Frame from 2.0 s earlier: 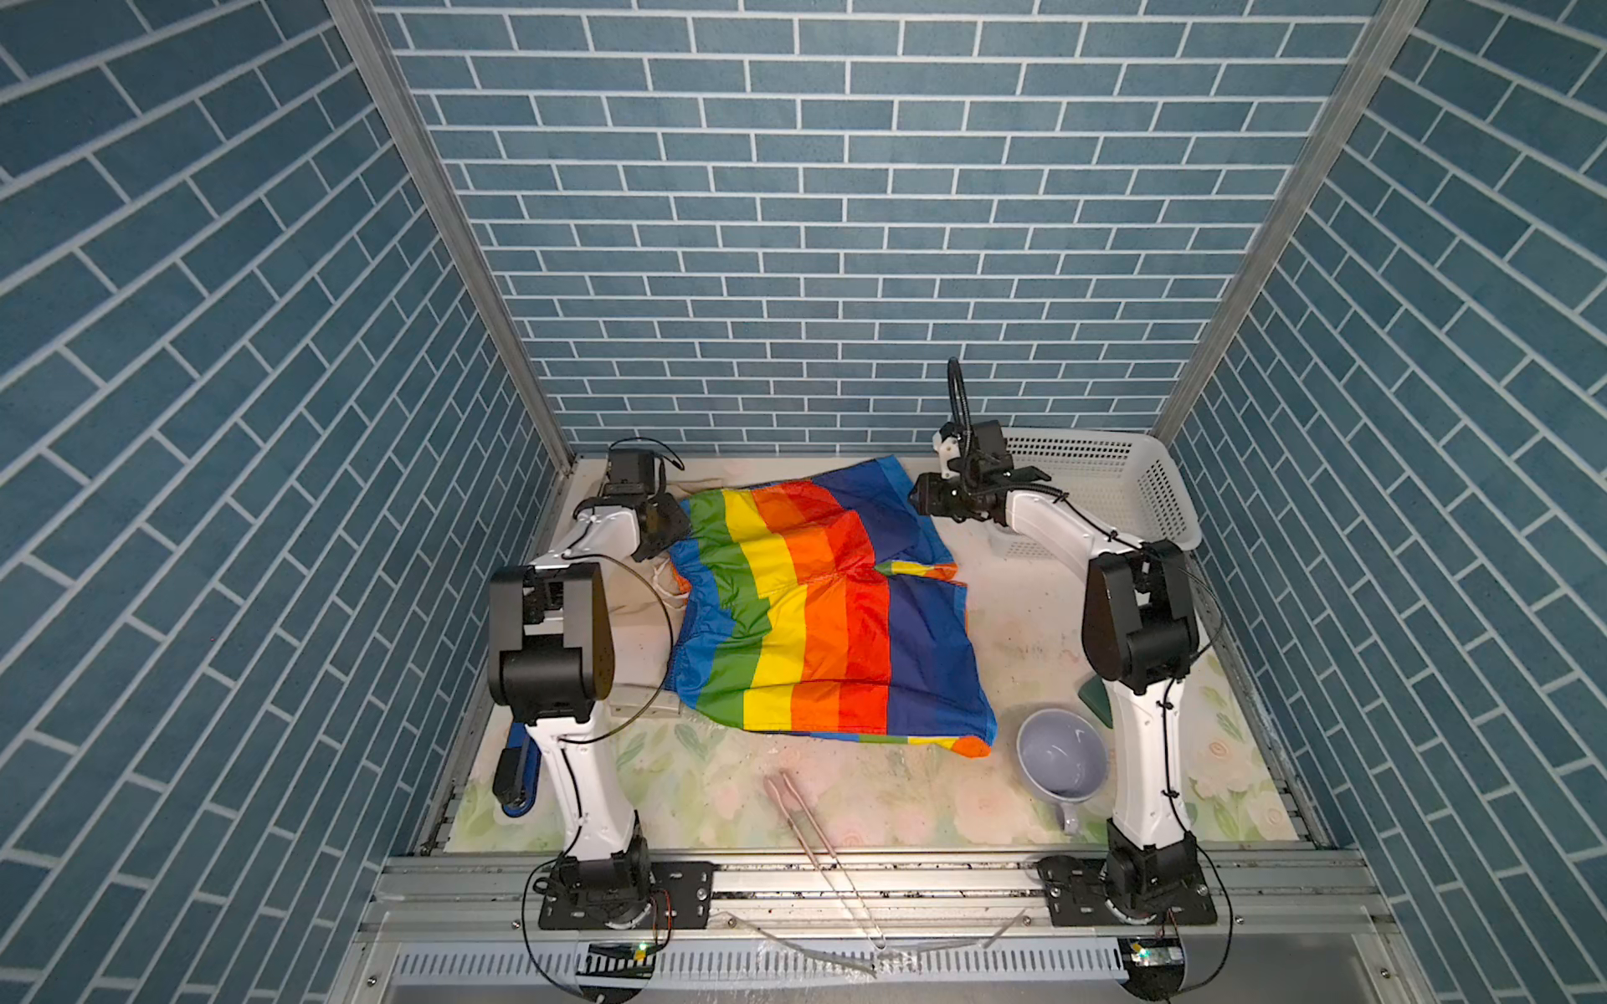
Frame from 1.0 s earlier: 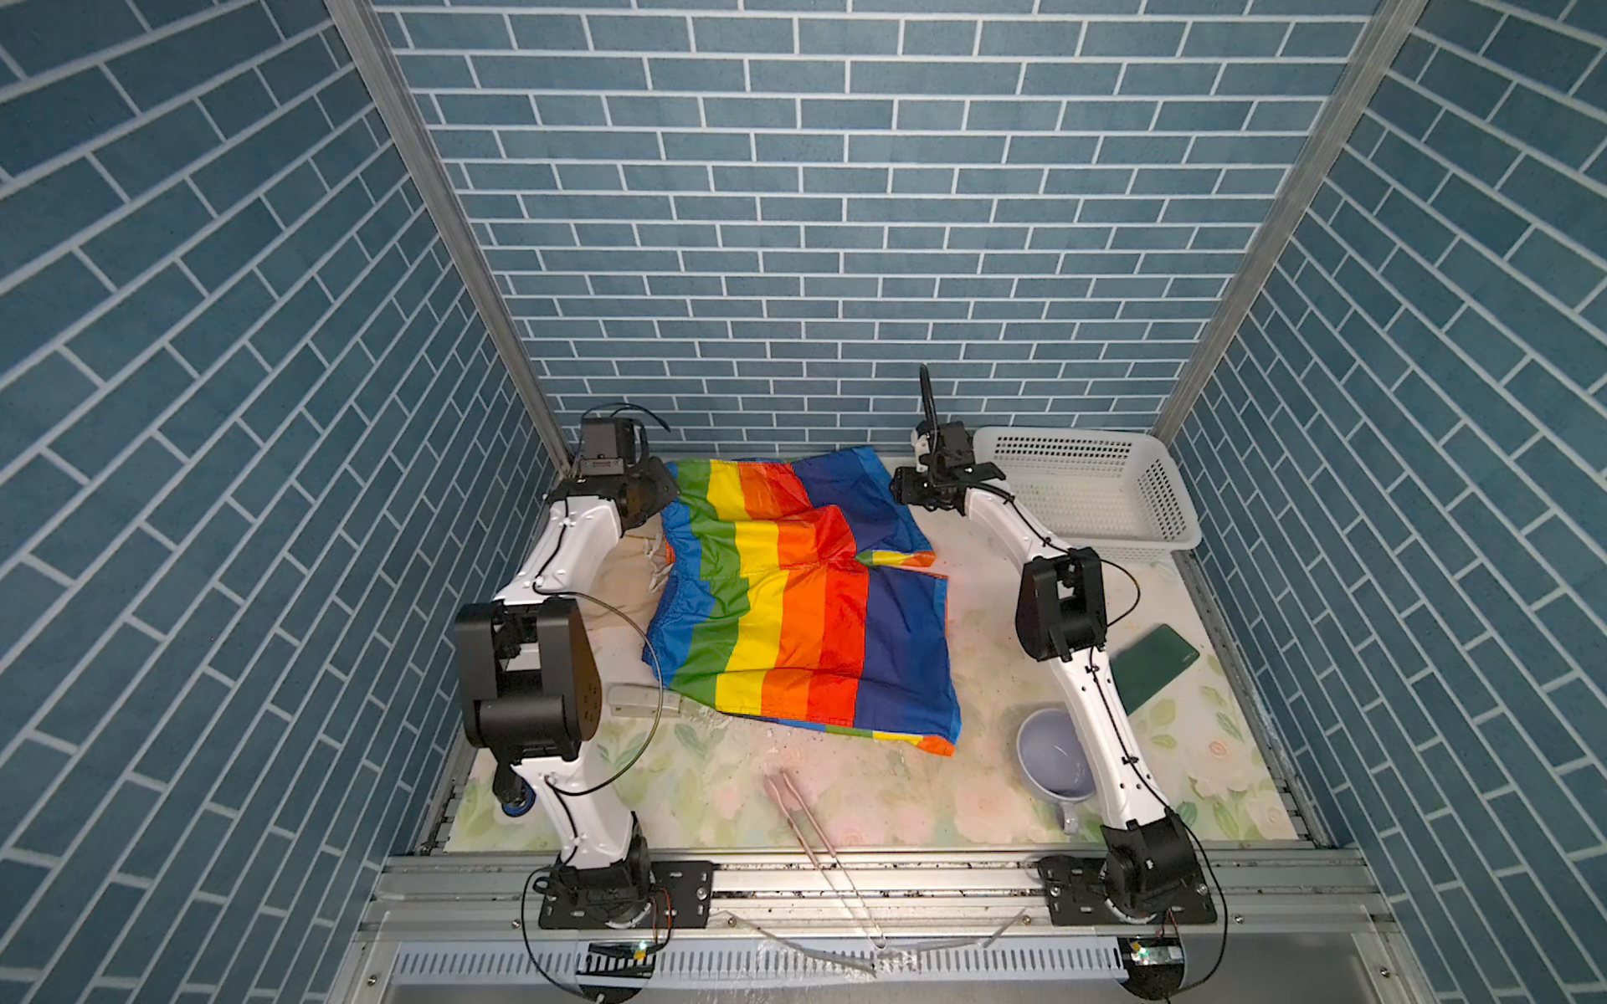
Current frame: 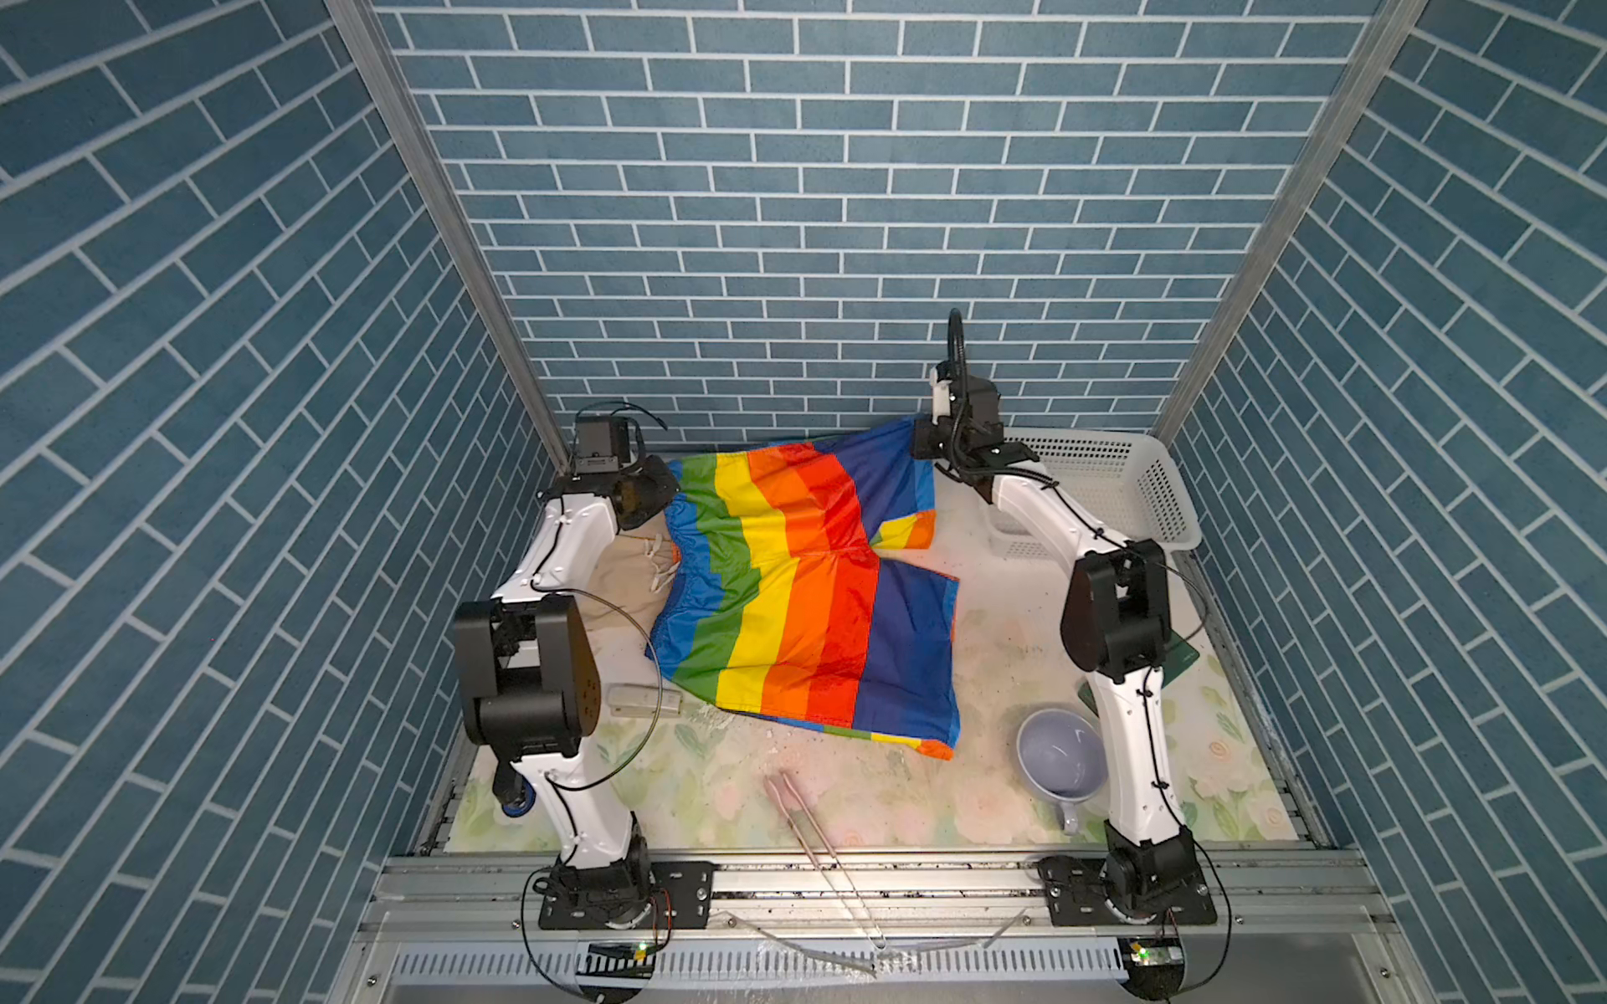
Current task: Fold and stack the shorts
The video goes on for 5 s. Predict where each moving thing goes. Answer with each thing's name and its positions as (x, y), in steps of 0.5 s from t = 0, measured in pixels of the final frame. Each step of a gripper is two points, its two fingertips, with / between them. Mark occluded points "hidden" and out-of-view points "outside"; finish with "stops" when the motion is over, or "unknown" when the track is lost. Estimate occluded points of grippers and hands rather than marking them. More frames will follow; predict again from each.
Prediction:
rainbow striped shorts: (806, 587) (816, 577) (813, 582) (813, 582) (813, 582) (813, 582) (813, 582) (813, 579) (821, 562) (871, 581) (873, 599)
robot's left gripper: (667, 486)/(668, 485) (669, 489)/(670, 488) (627, 514)/(657, 488) (666, 617)/(705, 592) (676, 656)/(708, 638) (683, 663)/(712, 647) (689, 646)/(710, 635) (699, 644)/(704, 641) (690, 603)/(691, 603) (681, 538)/(682, 537) (701, 621)/(701, 621)
robot's right gripper: (918, 423)/(919, 423) (936, 430)/(937, 430) (931, 502)/(957, 503) (921, 611)/(953, 603) (939, 689)/(969, 673) (932, 697)/(965, 680) (931, 732)/(964, 712) (939, 732)/(940, 731) (982, 633)/(983, 633) (1047, 542)/(1049, 542) (1050, 544)/(1052, 544)

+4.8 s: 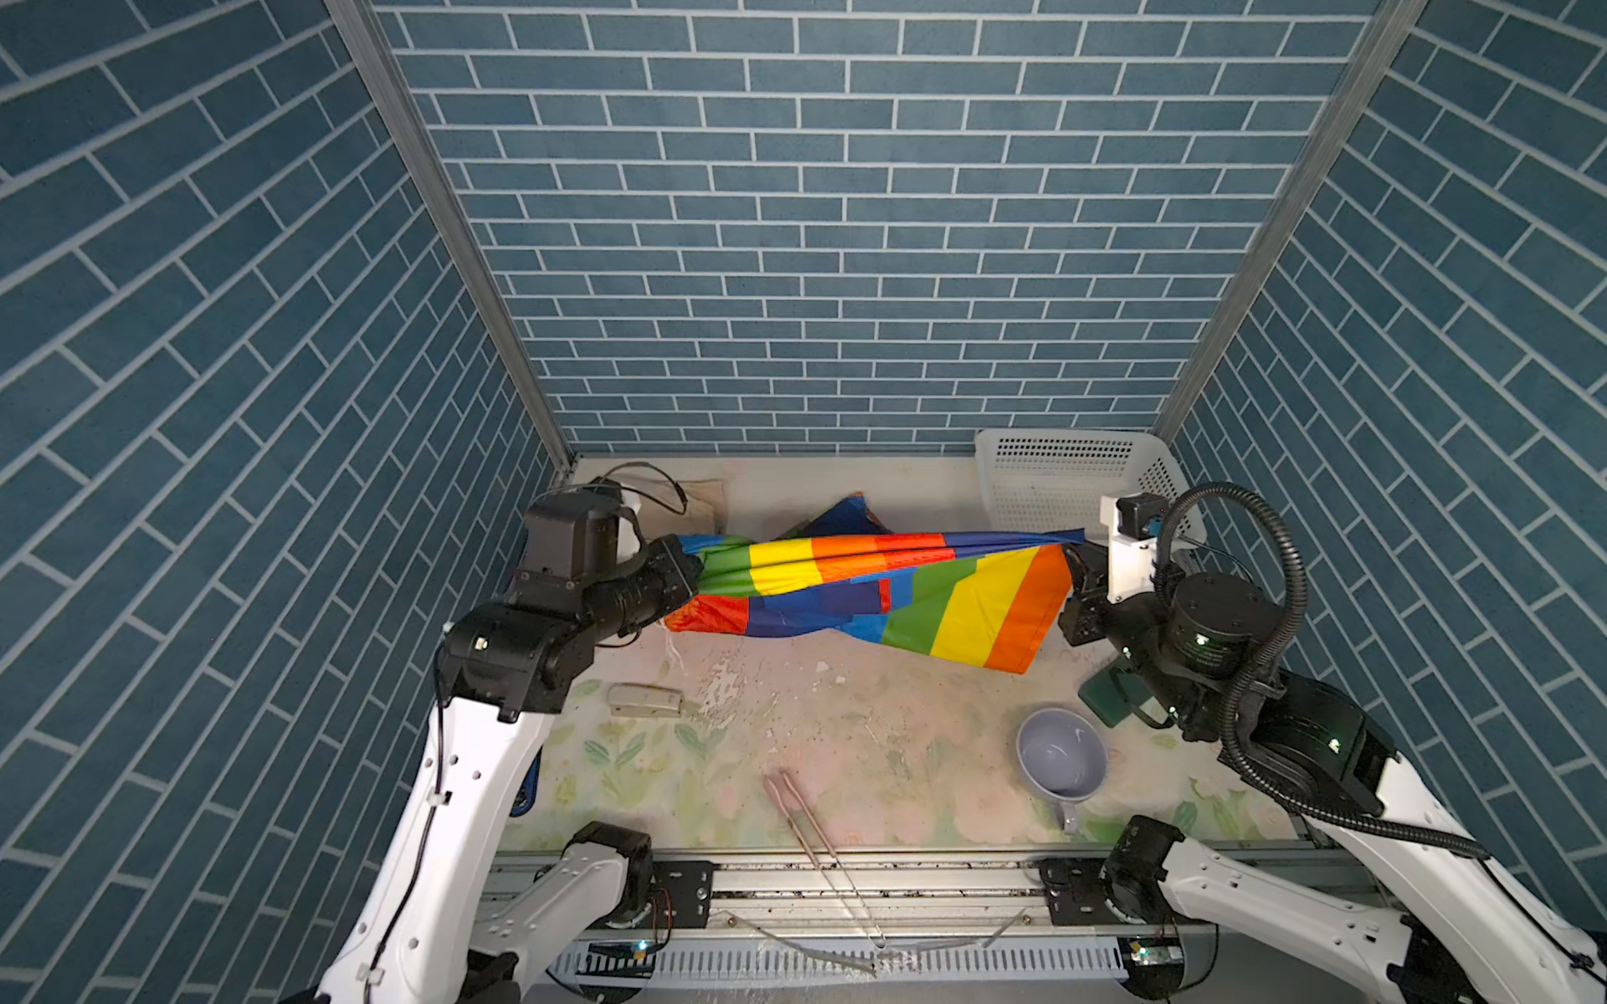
rainbow striped shorts: (879, 587) (864, 617) (839, 620) (826, 607) (821, 607) (819, 607) (820, 606) (820, 605) (822, 601) (829, 594) (839, 586)
robot's left gripper: (698, 571)/(698, 571) (705, 652)/(705, 652) (686, 660)/(687, 659) (679, 633)/(679, 632) (653, 671)/(676, 637) (627, 673)/(665, 626) (649, 684)/(679, 641) (652, 666)/(681, 625) (642, 660)/(674, 619) (665, 661)/(691, 627) (714, 636)/(729, 619)
robot's right gripper: (1068, 538)/(1069, 537) (1007, 532)/(1008, 532) (912, 511)/(913, 511) (871, 492)/(872, 492) (909, 475)/(934, 470) (928, 488)/(960, 482) (916, 549)/(944, 545) (904, 566)/(931, 562) (794, 609)/(817, 578) (748, 695)/(758, 660) (746, 660)/(759, 628)

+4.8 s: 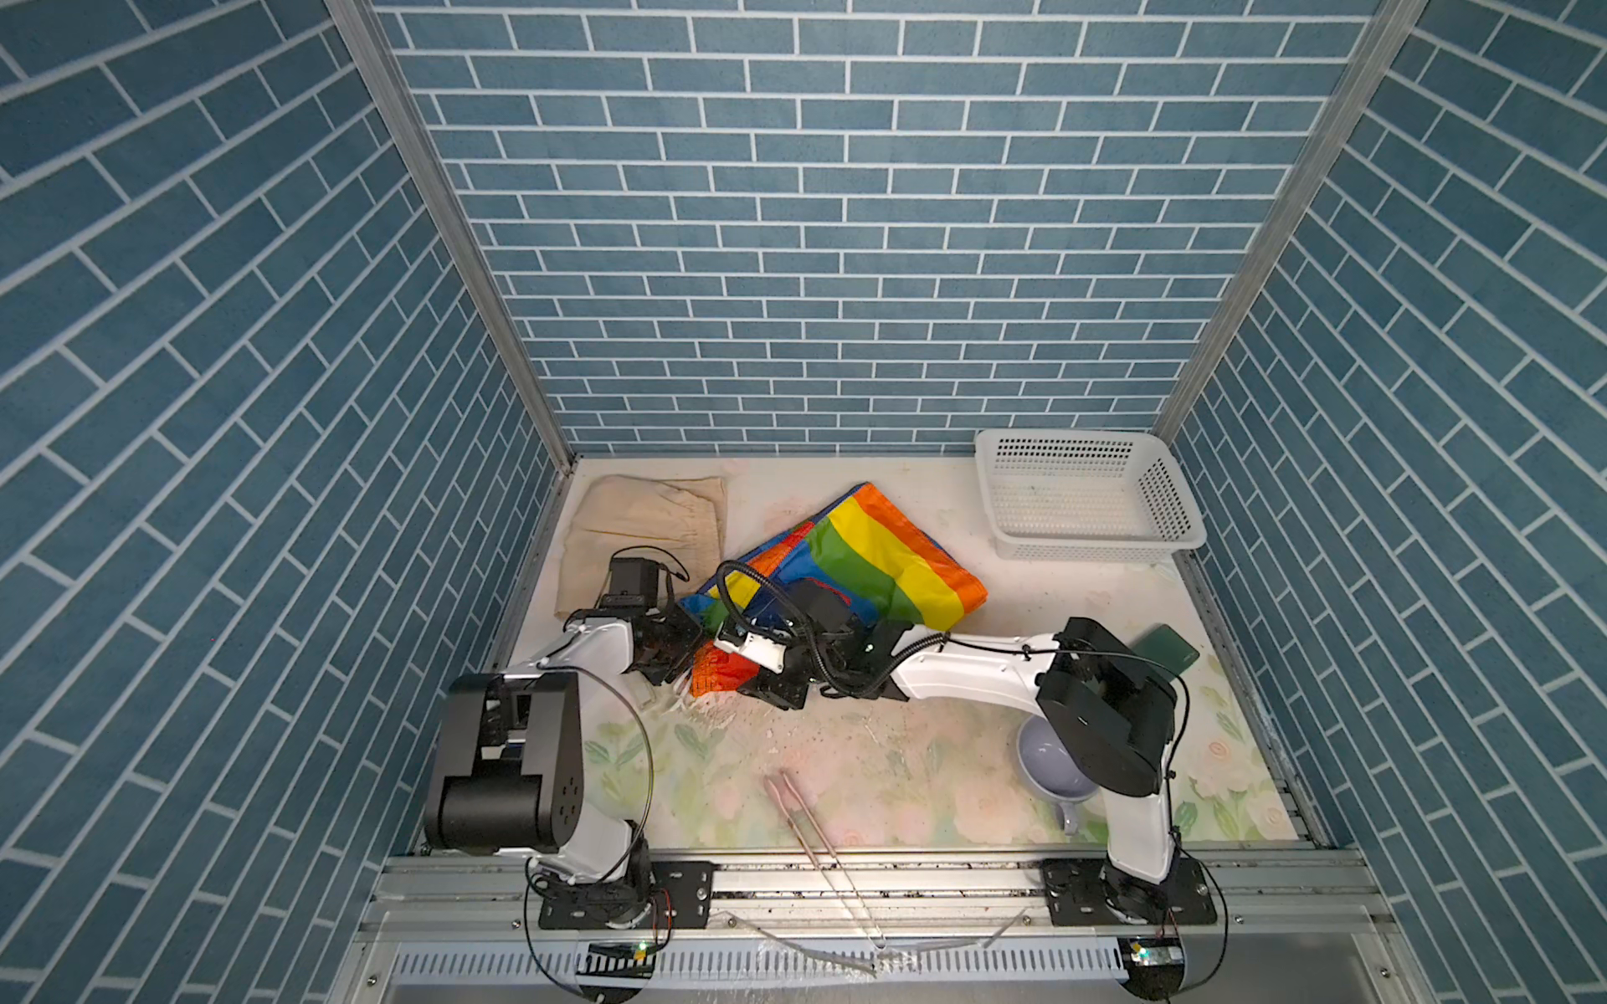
rainbow striped shorts: (834, 590) (846, 580) (859, 571) (862, 569) (862, 570) (864, 572) (861, 572) stops
robot's left gripper: (694, 653)/(710, 633) (734, 611)/(750, 595) (694, 611)/(721, 581) (699, 603)/(728, 572) (713, 590)/(726, 575) (723, 576)/(724, 575) (710, 614)/(710, 613) (693, 646)/(702, 630) (670, 648)/(694, 614) (723, 687)/(753, 657) (751, 656)/(751, 656)
robot's right gripper: (739, 689)/(750, 653) (762, 640)/(778, 610) (749, 638)/(765, 611) (771, 685)/(781, 671) (775, 682)/(775, 682) (793, 675)/(793, 674) (806, 671)/(807, 671) (819, 689)/(820, 689) (813, 716)/(827, 699) (799, 685)/(810, 672) (819, 651)/(830, 641)

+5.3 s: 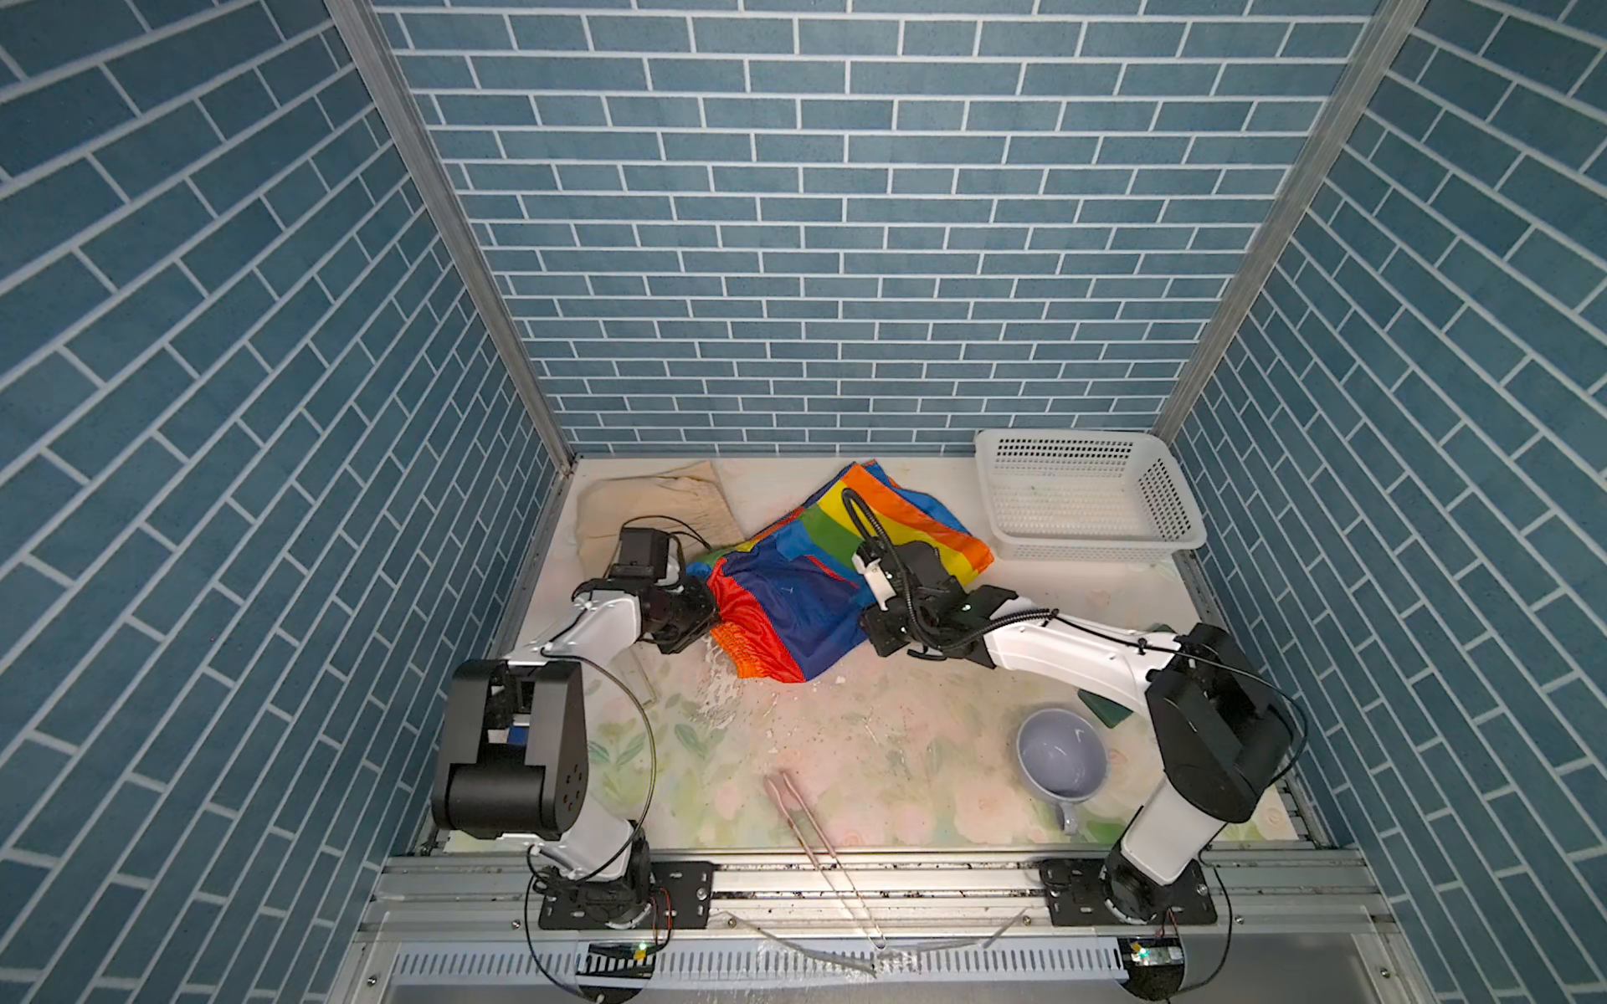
rainbow striped shorts: (839, 572) (831, 579) (825, 582) (824, 582) (824, 582) (826, 584) (828, 597) (829, 609) stops
robot's left gripper: (720, 616)/(721, 615) (703, 655)/(711, 649) (706, 663)/(741, 646) (725, 715)/(765, 697) (737, 705)/(766, 691) (746, 700)/(747, 700) (739, 718)/(740, 717) (729, 735)/(732, 734) (695, 760)/(731, 738) (691, 754)/(733, 728) (693, 752)/(735, 725)
robot's right gripper: (860, 621)/(879, 611) (912, 609)/(935, 605) (929, 575)/(959, 576) (942, 558)/(978, 569) (949, 567)/(983, 584) (972, 568)/(973, 568) (986, 582)/(987, 582) (952, 595)/(974, 601) (938, 503)/(959, 502) (895, 545)/(912, 540) (896, 551)/(915, 548)

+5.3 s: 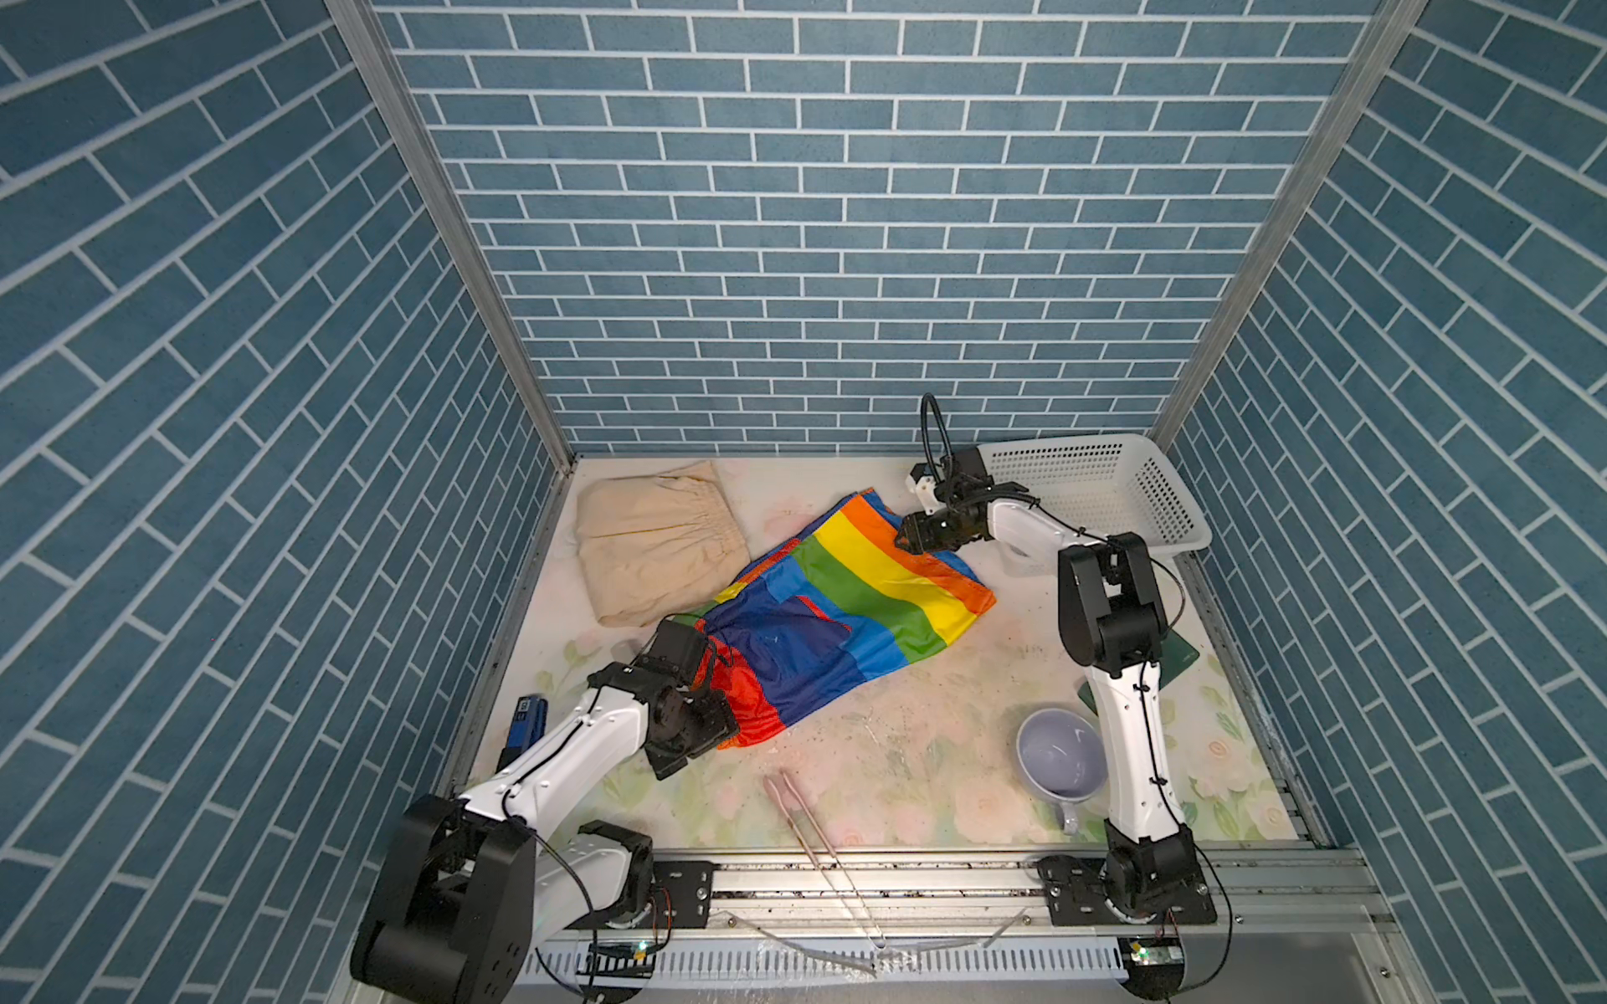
rainbow striped shorts: (831, 615) (831, 615) (835, 613) (840, 600) (843, 599) (844, 600) (845, 597) (846, 594) (847, 590) stops
robot's left gripper: (694, 754)/(736, 727) (694, 754)/(736, 726) (694, 754)/(736, 726) (696, 753)/(737, 725) (700, 746)/(740, 718) (686, 704)/(732, 673) (642, 706)/(682, 664) (656, 711)/(688, 666) (654, 708)/(686, 662) (663, 736)/(696, 688) (684, 700)/(710, 652)
robot's right gripper: (896, 543)/(919, 539) (892, 547)/(905, 546) (905, 547)/(906, 547) (927, 514)/(928, 514) (923, 530)/(939, 529) (851, 509)/(887, 485) (750, 715)/(762, 666) (715, 731)/(727, 679) (714, 702)/(729, 674) (726, 664)/(727, 662) (718, 638)/(720, 637)

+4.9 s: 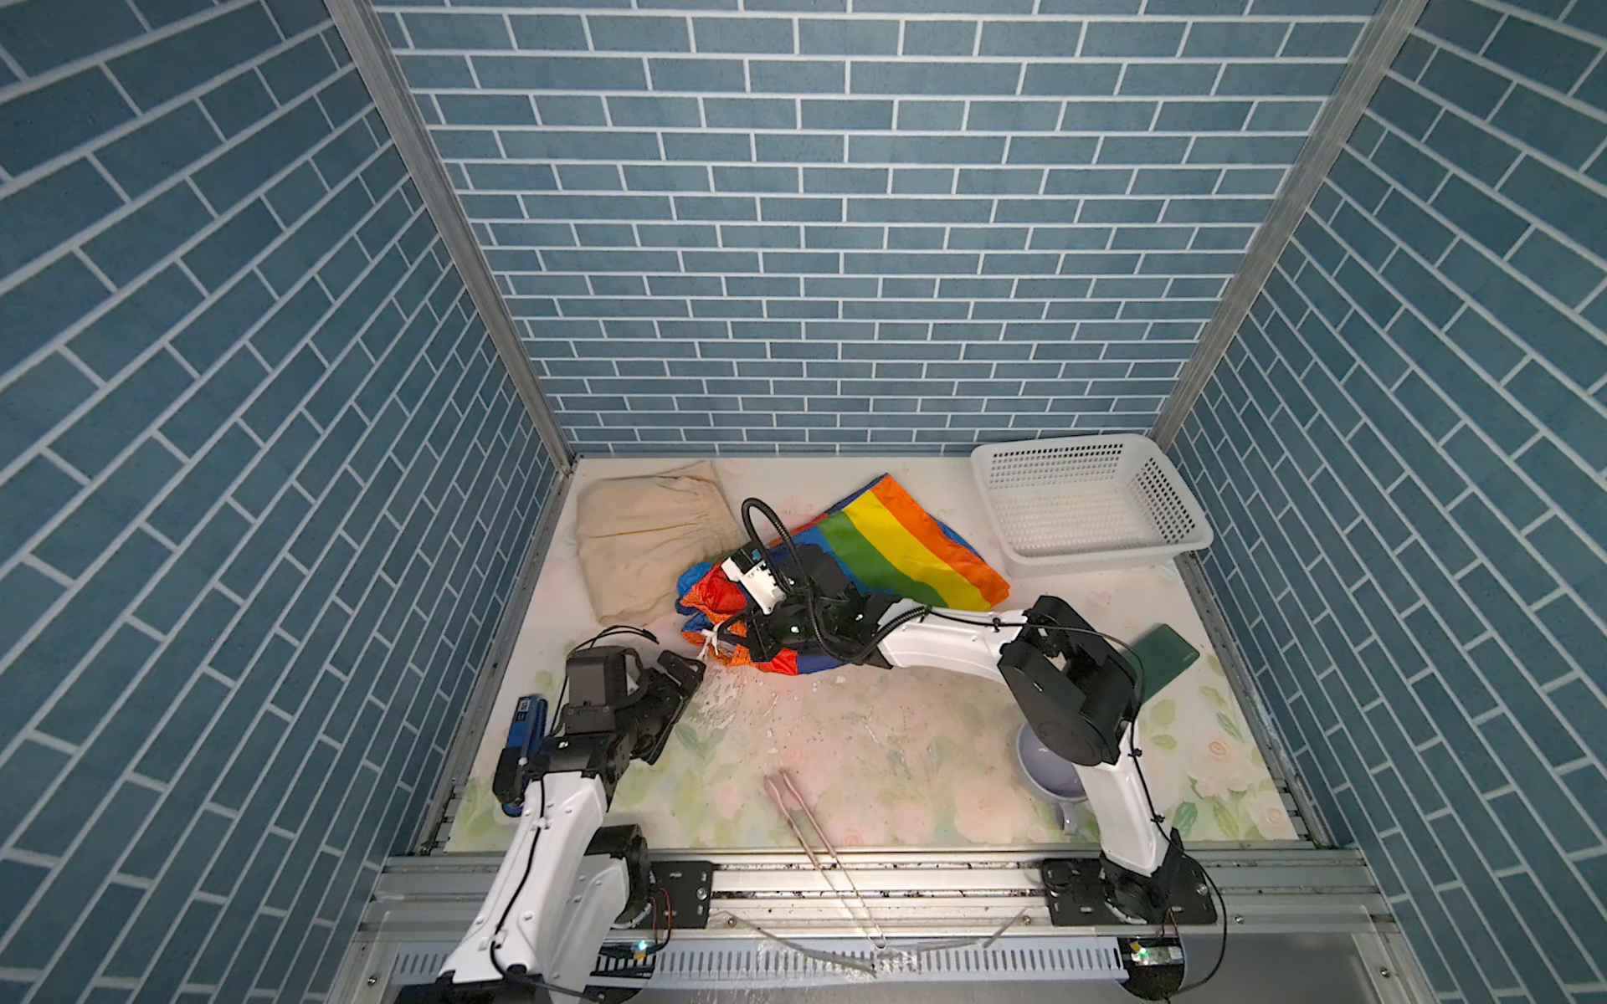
robot's left gripper: (677, 713)/(705, 663) (689, 674)/(711, 628) (706, 661)/(726, 615) (717, 663)/(740, 617) (722, 654)/(740, 612) (721, 657)/(734, 630) (717, 662)/(729, 632) (712, 672)/(729, 625) (716, 670)/(733, 621) (744, 645)/(746, 638) (750, 641)/(751, 638)
robot's right gripper: (716, 633)/(718, 632) (721, 638)/(723, 637) (723, 637)/(724, 636) (727, 642)/(729, 641) (729, 662)/(747, 649) (754, 697)/(778, 633) (772, 723)/(776, 662) (757, 673)/(757, 672) (754, 672)/(754, 671) (749, 678)/(760, 652) (832, 595)/(838, 589)

